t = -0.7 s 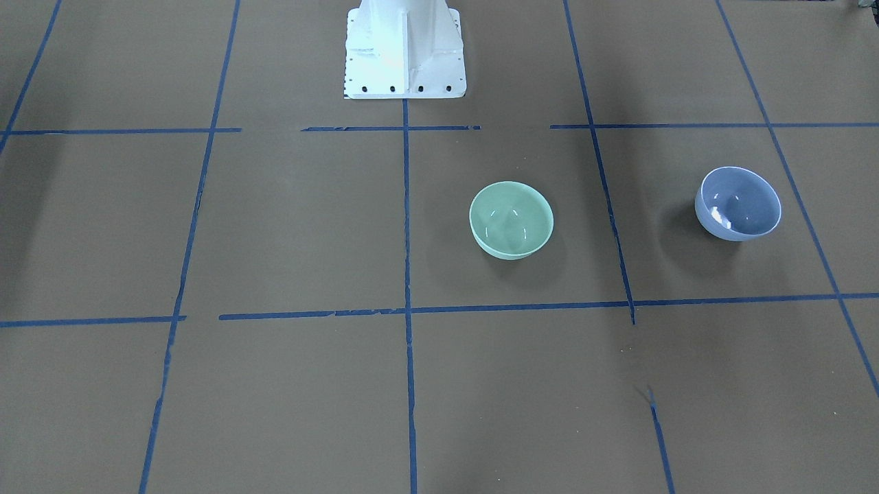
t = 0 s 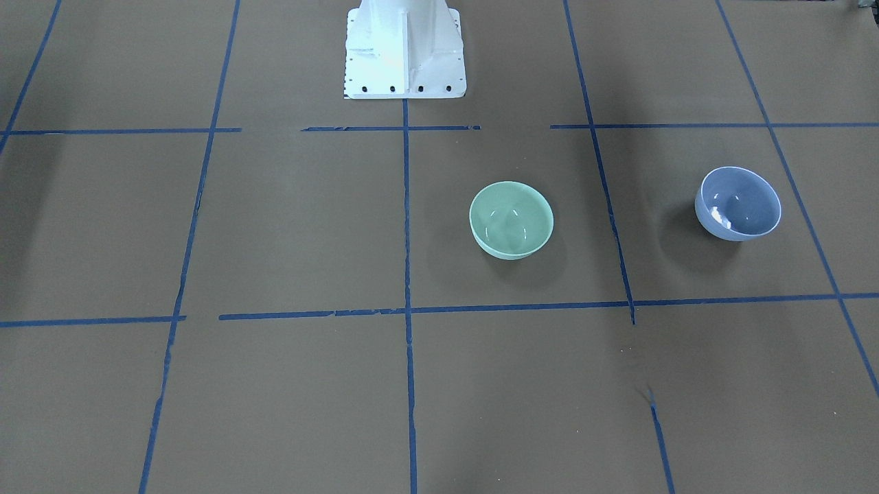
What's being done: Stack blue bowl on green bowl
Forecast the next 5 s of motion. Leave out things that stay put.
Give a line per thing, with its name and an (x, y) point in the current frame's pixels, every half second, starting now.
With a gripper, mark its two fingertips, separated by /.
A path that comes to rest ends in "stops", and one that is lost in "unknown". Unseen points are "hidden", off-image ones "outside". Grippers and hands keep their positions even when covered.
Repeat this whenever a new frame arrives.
blue bowl: (738, 203) (738, 203) (738, 203) (738, 203) (736, 205) (705, 207) (614, 208) (528, 209) (522, 215) (519, 215) (515, 215)
robot's left gripper: outside outside/(846, 172) (830, 204)/(787, 204) (804, 208)/(766, 209) (778, 210)/(775, 210) (764, 202)/(762, 202) (657, 201)/(655, 202) (562, 195)/(561, 195) (553, 203)/(552, 204) (547, 200)/(545, 201) (553, 193)/(538, 200)

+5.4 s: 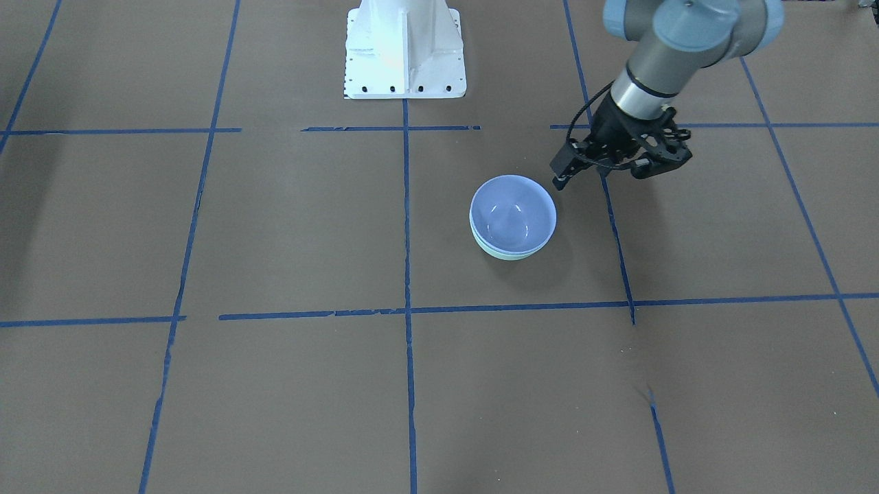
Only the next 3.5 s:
robot's left gripper: (600, 177)/(559, 188) (795, 182)/(744, 181) outside outside stops

